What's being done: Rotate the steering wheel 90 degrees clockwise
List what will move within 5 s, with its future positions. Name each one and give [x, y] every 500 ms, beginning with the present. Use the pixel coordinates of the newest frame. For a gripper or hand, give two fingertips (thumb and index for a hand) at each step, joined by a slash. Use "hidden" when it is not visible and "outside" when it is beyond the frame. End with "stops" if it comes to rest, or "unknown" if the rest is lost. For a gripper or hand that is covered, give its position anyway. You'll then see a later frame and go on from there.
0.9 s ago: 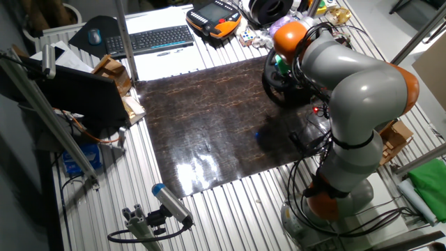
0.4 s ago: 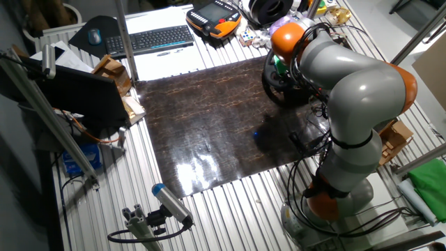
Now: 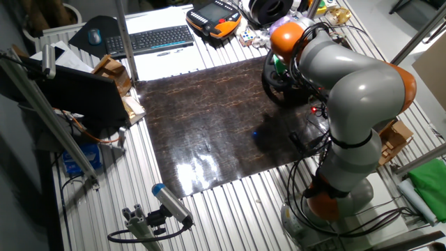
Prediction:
robot gripper: [275, 83]/[284, 83] [273, 84]/[283, 84] [273, 86]/[283, 86] [274, 87]/[283, 87] [274, 87]/[285, 87] [275, 84]/[290, 85] [281, 77]/[298, 80] [288, 73]/[305, 78] [293, 73]/[309, 78] [290, 76]/[307, 82] [288, 77]/[305, 83]
human hand: outside outside outside outside outside outside outside outside [178, 0]/[178, 3] [174, 1]/[173, 5] [167, 10]/[165, 15]

